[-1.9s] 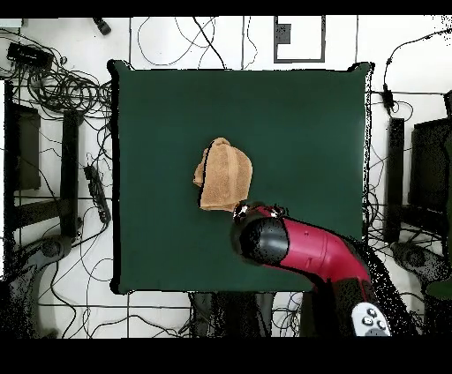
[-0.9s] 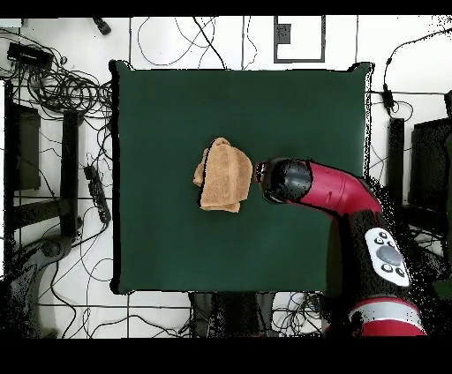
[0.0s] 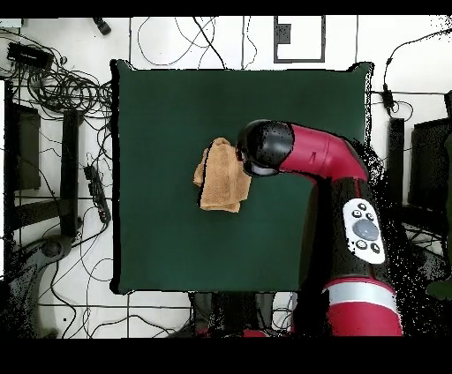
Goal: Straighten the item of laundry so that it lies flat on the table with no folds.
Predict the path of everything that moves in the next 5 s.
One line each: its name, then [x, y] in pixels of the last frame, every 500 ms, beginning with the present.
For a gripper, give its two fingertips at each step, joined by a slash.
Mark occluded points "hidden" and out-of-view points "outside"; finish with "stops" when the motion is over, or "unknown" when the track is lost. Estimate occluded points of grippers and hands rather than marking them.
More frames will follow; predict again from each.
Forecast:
tan towel: [224, 176] [224, 176] [224, 176] [224, 176] [224, 175] [224, 175] [225, 174] [226, 172] [257, 163] [307, 153] [322, 154]
gripper: [249, 153]/[264, 153] [232, 149]/[247, 149] [221, 146]/[235, 146] [218, 154]/[232, 153] [218, 153]/[231, 152] [224, 151]/[224, 151] [227, 150]/[227, 150] [231, 153]/[231, 153] [263, 153]/[263, 153] [318, 148]/[318, 148] [331, 142]/[331, 142]

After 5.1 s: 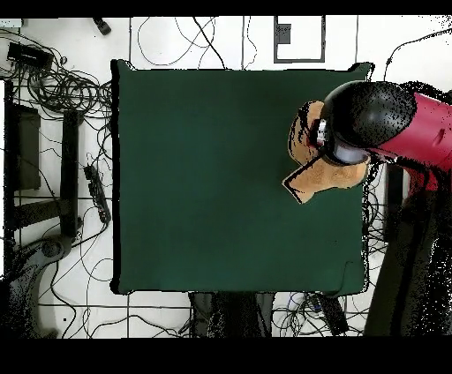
tan towel: [323, 155] [303, 143] [250, 143] [217, 143] [242, 134] [272, 134] [278, 134] stops
gripper: [329, 140]/[329, 140] [296, 132]/[296, 132] [237, 136]/[237, 136] [218, 136]/[218, 136] [258, 127]/[258, 127] [294, 123]/[310, 130] [301, 122]/[317, 130] [281, 119]/[297, 126] [252, 117]/[269, 123] [250, 118]/[267, 124] [254, 130]/[270, 135]

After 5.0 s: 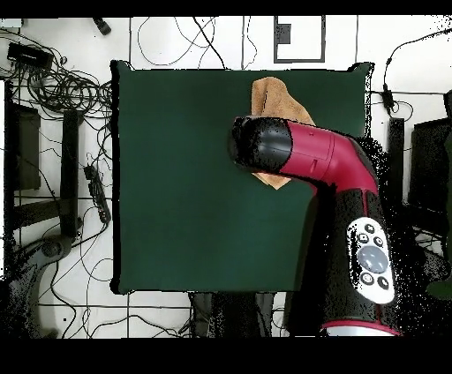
gripper: [252, 128]/[268, 133] [259, 138]/[274, 142] [272, 145]/[287, 149] [288, 145]/[303, 149] [296, 140]/[310, 144] [290, 143]/[303, 147] [290, 143]/[303, 147] [289, 143]/[303, 147] [289, 142]/[302, 146] [296, 141]/[296, 141] [295, 141]/[295, 141]

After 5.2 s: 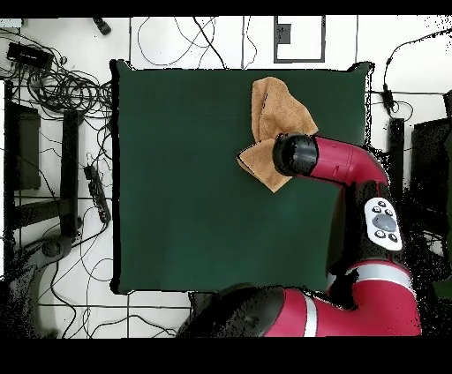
tan towel: [277, 135] [281, 140] [286, 147] [294, 157] [312, 183] [339, 190] [336, 188] [299, 171] [281, 158] [270, 155] [249, 153]
gripper: [294, 144]/[294, 144] [294, 151]/[294, 151] [298, 158]/[298, 158] [307, 167]/[307, 167] [326, 184]/[326, 184] [363, 195]/[363, 195] [363, 193]/[363, 193] [313, 173]/[313, 173] [291, 156]/[291, 156] [275, 153]/[275, 153] [252, 152]/[252, 152]

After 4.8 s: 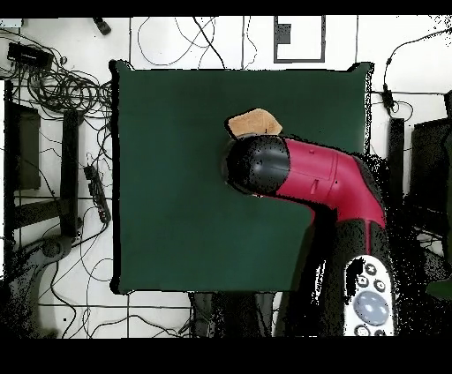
tan towel: [256, 152] [239, 154] [234, 156] stops
gripper: [262, 152]/[262, 152] [246, 151]/[247, 151] [240, 141]/[257, 147] [243, 140]/[260, 146] [259, 138]/[275, 145] [335, 128]/[350, 137] [346, 127]/[360, 136] [319, 132]/[333, 139] [299, 122]/[314, 129] [298, 114]/[314, 120] [302, 113]/[318, 120]

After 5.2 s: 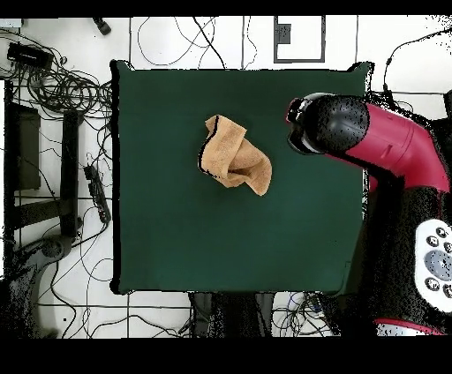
gripper: [306, 113]/[321, 120] [305, 114]/[320, 122] [299, 115]/[314, 123] [280, 122]/[295, 129] [253, 125]/[268, 131] [241, 124]/[256, 129] [250, 112]/[264, 117] [247, 121]/[260, 126] [237, 115]/[251, 120] [218, 108]/[233, 114] [210, 113]/[225, 119]

